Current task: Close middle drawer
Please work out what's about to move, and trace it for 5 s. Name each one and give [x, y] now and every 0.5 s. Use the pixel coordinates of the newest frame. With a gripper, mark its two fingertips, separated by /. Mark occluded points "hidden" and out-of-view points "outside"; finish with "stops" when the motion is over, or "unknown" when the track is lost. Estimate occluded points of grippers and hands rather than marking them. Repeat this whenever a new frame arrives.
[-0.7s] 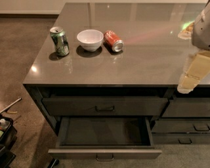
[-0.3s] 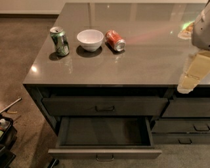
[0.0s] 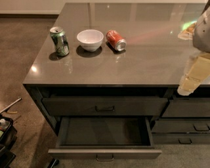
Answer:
robot gripper: [179, 36]/[182, 93] [167, 58]/[166, 119] [155, 89]/[153, 138] [142, 123]/[142, 153] [129, 157]/[131, 167] [123, 163]/[125, 167] [122, 161]/[124, 164] [124, 154]/[126, 158] [126, 148]/[127, 152] [125, 151]/[126, 155] [124, 151]/[125, 156]

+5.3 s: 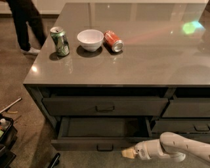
dark gray drawer: [105, 132] [105, 130] [105, 128] [105, 124] [105, 123] stops
robot gripper: [122, 151]/[123, 156] [121, 149]/[122, 153] [119, 141]/[120, 145] [114, 132]/[116, 137] [113, 131]/[114, 135] [114, 130]/[115, 134] [114, 129]/[115, 133] [120, 129]/[121, 133] [137, 130]/[137, 134] [138, 132]/[139, 136] [135, 132]/[136, 136]

